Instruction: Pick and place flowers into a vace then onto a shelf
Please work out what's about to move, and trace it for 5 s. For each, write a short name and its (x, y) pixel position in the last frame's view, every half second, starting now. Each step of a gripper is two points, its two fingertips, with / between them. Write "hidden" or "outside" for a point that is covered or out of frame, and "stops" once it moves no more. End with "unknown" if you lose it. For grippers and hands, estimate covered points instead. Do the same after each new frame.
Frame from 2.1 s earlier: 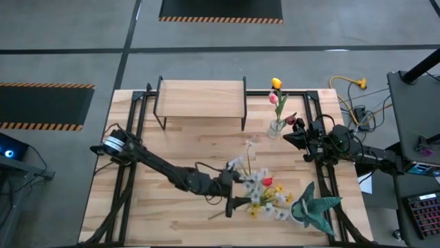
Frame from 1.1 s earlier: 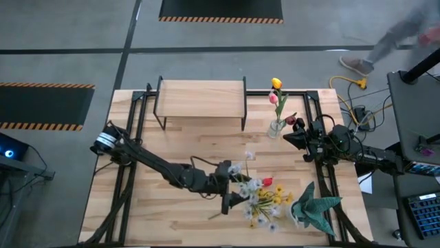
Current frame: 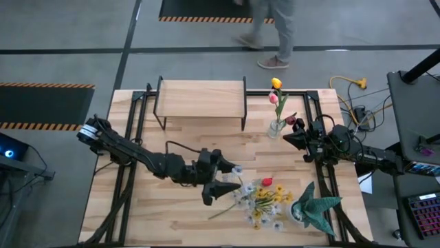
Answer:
robot's left gripper: (242, 167)/(240, 183) (236, 162)/(233, 178) (217, 164)/(220, 175) (204, 173)/(211, 181) (210, 178)/(215, 183) (217, 186)/(225, 193) (228, 190)/(236, 202) (232, 194)/(240, 206) (234, 196)/(241, 208) (231, 199)/(237, 211) (230, 198)/(236, 211)

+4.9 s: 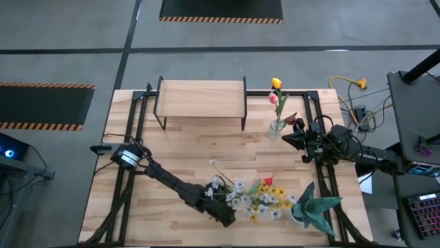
red tulip: (250, 194) (250, 194) (250, 194) (250, 194) (250, 194) (250, 194) (242, 195) (235, 192) (228, 187) (221, 184) (215, 183)
robot's left gripper: (230, 198)/(236, 211) (227, 198)/(231, 206) (222, 198)/(222, 198) (216, 195)/(216, 195) (232, 203)/(236, 212) (228, 207)/(233, 216) (221, 208)/(221, 208) (203, 198)/(203, 199) (202, 195)/(206, 200) (217, 184)/(224, 192) (216, 183)/(222, 190)

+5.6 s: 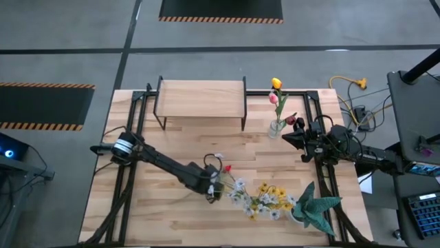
red tulip: (208, 181) (210, 153) (226, 138) (240, 141) (253, 143) (262, 153) (269, 164) (269, 173) (268, 181) stops
robot's left gripper: (208, 183)/(208, 183) (209, 157)/(209, 157) (224, 141)/(224, 141) (233, 143)/(233, 143) (254, 148)/(254, 148) (257, 159)/(257, 159) (269, 169)/(269, 169) (266, 178)/(266, 178) (265, 186)/(265, 186) stops

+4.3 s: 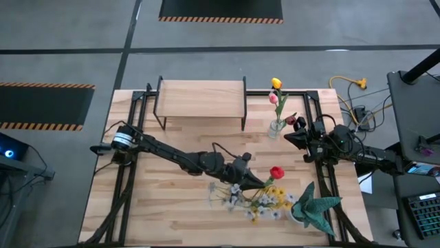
robot's left gripper: (265, 185)/(265, 185) (263, 186)/(263, 187) (262, 179)/(260, 188) (254, 163)/(253, 173) (237, 148)/(236, 150) (202, 132)/(202, 132) (184, 139)/(184, 139) (177, 141)/(177, 141) (176, 142)/(176, 142) (176, 138)/(176, 138) (188, 144)/(187, 151)
robot's right gripper: (284, 136)/(284, 136) (284, 136)/(284, 136) (284, 136)/(284, 136) (284, 136)/(284, 136) (284, 138)/(284, 138) (285, 145)/(285, 145) (281, 141)/(281, 141) stops

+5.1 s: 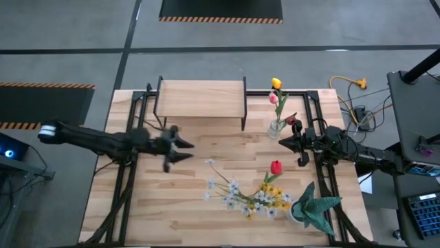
red tulip: (267, 182) (267, 182) (267, 182) (267, 182) (267, 182) (266, 182) (266, 182) (267, 177) (261, 167) (224, 105) (182, 67)
white flower bunch: (244, 197) (244, 197) (244, 197) (245, 197) (245, 196) (246, 197) (247, 197) (247, 193) (249, 182) (221, 124) (188, 84)
yellow flower bunch: (265, 200) (265, 200) (265, 200) (265, 200) (265, 200) (265, 200) (265, 200) (267, 194) (263, 176) (231, 114) (192, 74)
clear glass vase: (251, 203) (251, 203) (251, 203) (251, 203) (251, 203) (251, 203) (251, 203) (250, 198) (251, 192) (222, 144) (190, 105)
robot's left gripper: (194, 147)/(193, 155) (213, 169)/(211, 177) (241, 187)/(237, 202) (244, 198)/(241, 213) (245, 195)/(243, 211) (252, 193)/(250, 209) (258, 193)/(256, 210) (258, 194)/(257, 204) (260, 189)/(259, 197) (243, 140)/(245, 148) (195, 84)/(201, 90)

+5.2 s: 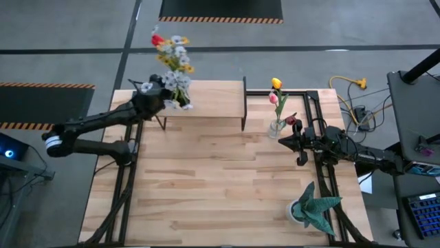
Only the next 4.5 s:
red tulip: (164, 58) (163, 56) (162, 56) (158, 56) (153, 59) stops
white flower bunch: (173, 74) (172, 70) (171, 69) (168, 68) (163, 68) stops
yellow flower bunch: (174, 63) (171, 61) (169, 60) (165, 59) stops
robot's left gripper: (182, 78)/(188, 82) (174, 77)/(180, 81) (173, 77)/(179, 81) (170, 77)/(182, 83) (161, 80)/(175, 88) (161, 95)/(170, 104) (170, 125)/(170, 128) (171, 139)/(171, 139) stops
robot's right gripper: (278, 141)/(278, 141) (278, 141)/(278, 141) (278, 141)/(278, 141) (278, 141)/(278, 141) (278, 141)/(278, 141) (278, 141)/(278, 141) (278, 137)/(278, 137) (279, 131)/(279, 130) (279, 140)/(278, 132) (281, 147)/(278, 138)

